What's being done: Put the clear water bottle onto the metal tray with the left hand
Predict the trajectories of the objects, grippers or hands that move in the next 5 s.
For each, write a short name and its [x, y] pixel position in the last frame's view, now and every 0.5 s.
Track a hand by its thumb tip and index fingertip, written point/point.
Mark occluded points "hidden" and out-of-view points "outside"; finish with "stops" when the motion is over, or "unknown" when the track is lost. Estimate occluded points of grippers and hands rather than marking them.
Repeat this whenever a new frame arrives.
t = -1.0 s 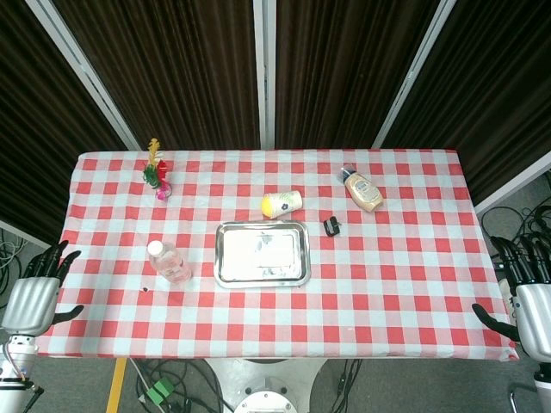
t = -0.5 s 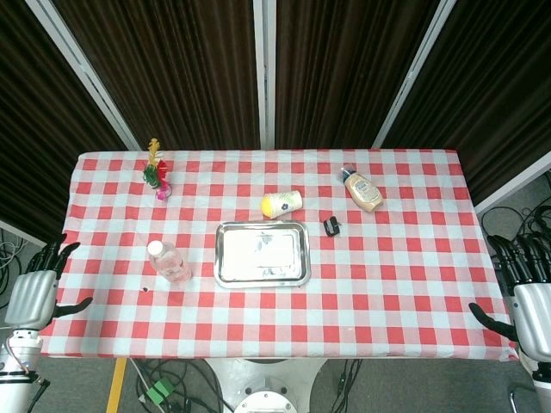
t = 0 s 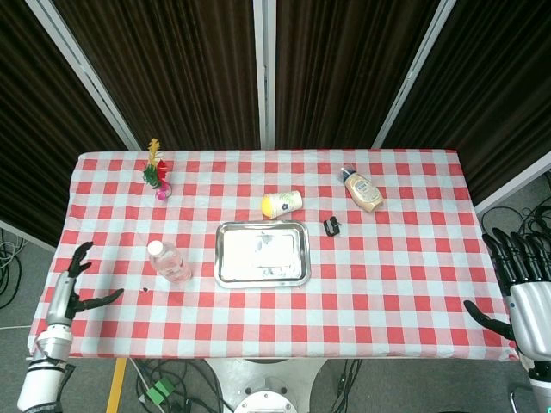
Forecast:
clear water bottle: [170, 262] [170, 262] [170, 262] [169, 262] [170, 257] [177, 232] [185, 208] [187, 230] [216, 236] [205, 220] [225, 235]
left hand: [123, 290]/[92, 244] [153, 286]/[129, 238] [175, 286]/[156, 238] [184, 275]/[173, 241] [186, 263]/[180, 244] [196, 237]/[189, 218] [204, 216]/[197, 194] [204, 238]/[199, 218] [231, 246]/[228, 224] [221, 229]/[217, 208] [241, 241]/[236, 221]

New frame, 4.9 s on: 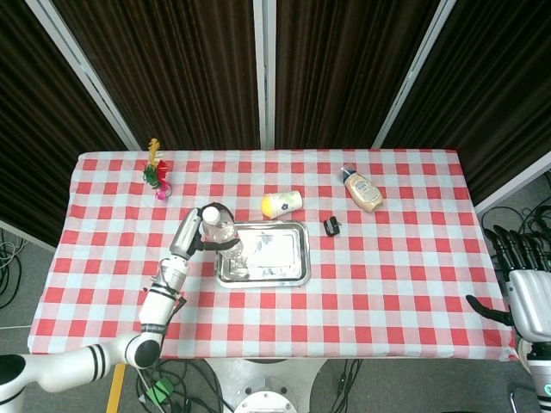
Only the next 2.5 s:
clear water bottle: [223, 233] [234, 241] [240, 244] [243, 244] stops
left hand: [239, 240]/[234, 220] [249, 246]/[243, 225] [254, 250]/[250, 222] [253, 248]/[247, 209] [222, 226]/[212, 177] [167, 199]/[146, 146]

